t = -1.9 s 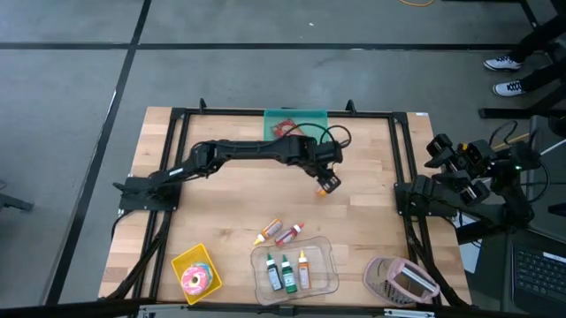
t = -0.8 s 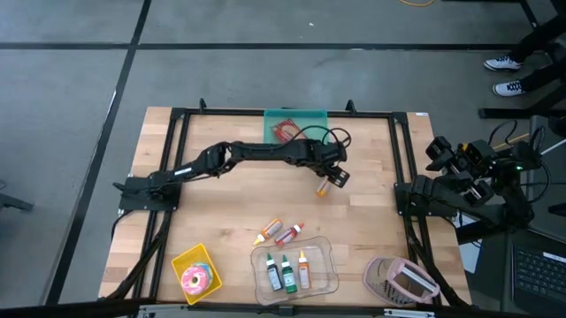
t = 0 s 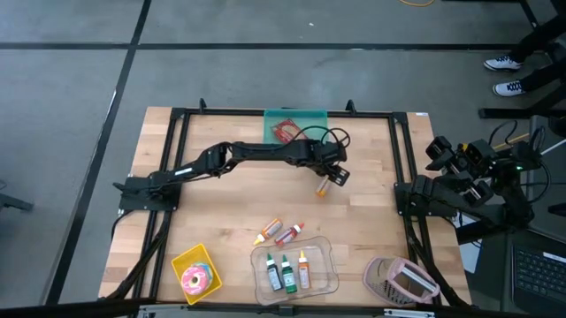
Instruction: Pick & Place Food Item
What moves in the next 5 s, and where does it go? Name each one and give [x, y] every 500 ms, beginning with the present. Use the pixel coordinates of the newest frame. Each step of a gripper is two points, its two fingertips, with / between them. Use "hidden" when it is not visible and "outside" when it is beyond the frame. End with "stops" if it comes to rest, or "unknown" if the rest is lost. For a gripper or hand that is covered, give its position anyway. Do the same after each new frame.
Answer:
orange food coloring bottle: [325, 183] [327, 183] [335, 181] [351, 165] [333, 196] [322, 247] hidden hidden [318, 265] stops
robot's left gripper: [330, 171]/[337, 175] [329, 179]/[336, 183] [338, 178]/[343, 181] [358, 151]/[363, 155] [322, 163]/[329, 164] [319, 238]/[326, 238] [312, 256]/[318, 257] [317, 244]/[324, 244] [318, 253]/[324, 253] [319, 256]/[329, 255] [333, 222]/[343, 224]
robot's right gripper: [434, 179]/[426, 168] [434, 179]/[426, 168] [434, 179]/[426, 168] [434, 178]/[426, 167] [436, 183]/[427, 173] [440, 193]/[429, 183] [442, 196]/[430, 187] stops

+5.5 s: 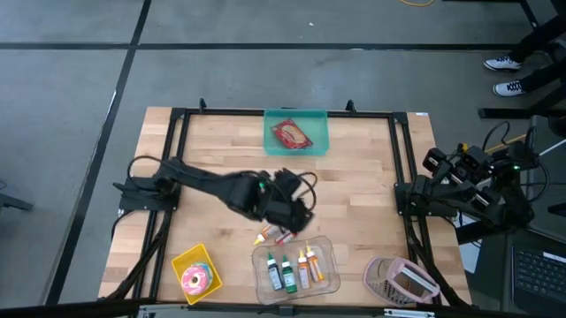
red food coloring bottle: [288, 234] [288, 234] [288, 234] [288, 234] [288, 234] [288, 234] [288, 234] [287, 235] [288, 234] [295, 230] [303, 226]
robot's left gripper: [293, 190]/[303, 198] [271, 192]/[274, 203] [271, 200]/[264, 209] [265, 216]/[258, 224] [283, 207]/[288, 215] [299, 208]/[305, 215] [299, 219]/[305, 226] [297, 225]/[303, 232] [296, 228]/[299, 232] [323, 214]/[323, 214] [332, 189]/[333, 190]
robot's right gripper: [439, 195]/[428, 186] [431, 193]/[421, 184] [423, 178]/[415, 169] stops

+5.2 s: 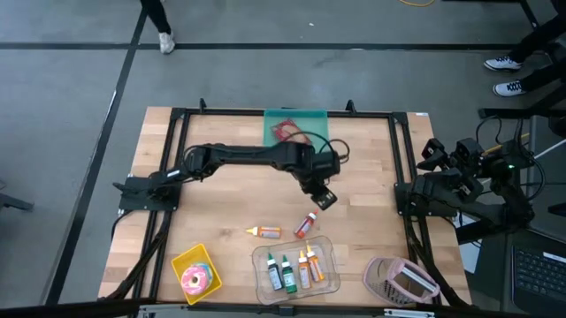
red food coloring bottle: [306, 224] [306, 224] [306, 224] [305, 224] [310, 224] [323, 211] [304, 208] hidden hidden [300, 278] [298, 275]
robot's left gripper: [320, 196]/[323, 200] [311, 211]/[321, 220] [307, 215]/[317, 224] [306, 217]/[312, 223] [312, 216]/[317, 221] [329, 196]/[335, 201] [299, 195]/[308, 197] [294, 254]/[302, 254] [300, 265]/[308, 265] [292, 268]/[300, 268] [290, 266]/[304, 266]
robot's right gripper: [423, 175]/[416, 166] [424, 177]/[416, 168] [424, 177]/[416, 168] [424, 178]/[416, 169] [424, 178]/[416, 169] [423, 178]/[415, 169] [423, 179]/[415, 170] [420, 184]/[413, 175] stops

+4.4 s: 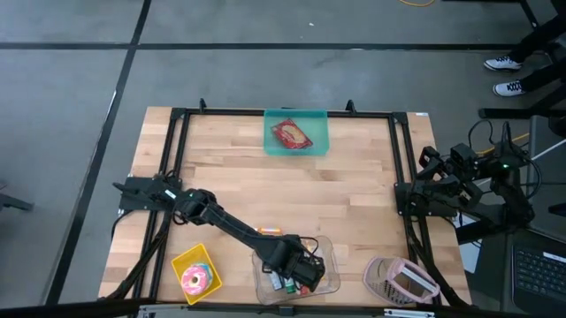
yellow food coloring bottle: [265, 232] [265, 232] hidden hidden [265, 232] [265, 232] [265, 232] [266, 232] [268, 229] [273, 228] [278, 227]
robot's left gripper: [294, 268]/[303, 268] [290, 266]/[304, 267] [301, 225]/[314, 225] [273, 190]/[282, 199] [267, 209]/[268, 223] [277, 211]/[282, 222] [249, 220]/[253, 232] [242, 227]/[246, 238] [250, 236]/[252, 242] [266, 217]/[268, 220] [268, 206]/[269, 209]
robot's right gripper: [422, 187]/[414, 178] [422, 187]/[414, 178] [421, 184]/[413, 175] [422, 180]/[414, 172] [421, 176]/[413, 168] stops

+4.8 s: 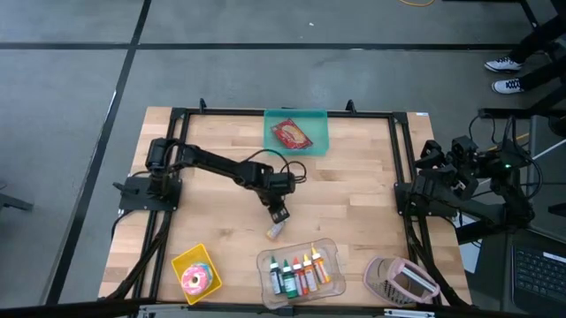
yellow food coloring bottle: [278, 227] [279, 226] [279, 226] [277, 226] [305, 193] [334, 155] [342, 147] [342, 153] [342, 157] stops
robot's left gripper: [279, 209]/[281, 211] [258, 212]/[259, 217] [270, 213]/[278, 224] [269, 222]/[276, 233] [297, 204]/[300, 207] [345, 145]/[347, 147] [347, 154]/[348, 157] [347, 157]/[348, 159] [347, 163]/[347, 166] [346, 161]/[347, 164] [345, 159]/[346, 162]
robot's right gripper: [419, 172]/[412, 164] [420, 171]/[413, 163] [419, 172]/[413, 164] [417, 173]/[411, 165] [425, 157]/[418, 150] [423, 133]/[417, 131] [414, 122]/[411, 122] [397, 127]/[395, 125] [357, 138]/[356, 135] [346, 148]/[344, 143] [352, 152]/[347, 146]

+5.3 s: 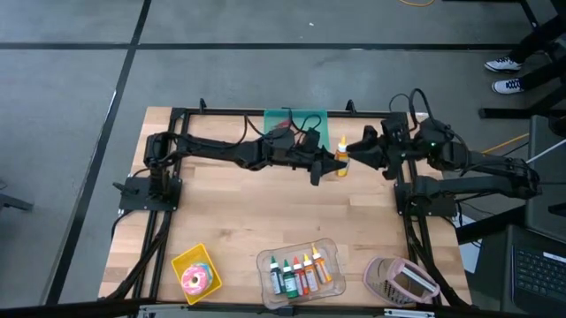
yellow food coloring bottle: [341, 158] [338, 157] [336, 158] [334, 158] [333, 159] [332, 158] [332, 170] [339, 210] [342, 247] [333, 269] [337, 269]
robot's left gripper: [347, 162]/[347, 164] [346, 166]/[347, 169] [333, 150]/[333, 153] [337, 164]/[337, 167] [338, 164]/[338, 167] [338, 165]/[338, 168] [316, 132]/[318, 142] [293, 127]/[296, 137] [295, 133]/[298, 143] [301, 146]/[303, 155] [307, 153]/[308, 163]
robot's right gripper: [348, 154]/[344, 148] [349, 156]/[344, 147] [351, 147]/[347, 138] [332, 159]/[328, 150] [332, 155]/[329, 148] [332, 153]/[330, 149] [337, 157]/[333, 152] [344, 182]/[339, 178] [340, 240]/[338, 238] [326, 262]/[327, 259] [330, 263]/[332, 260]

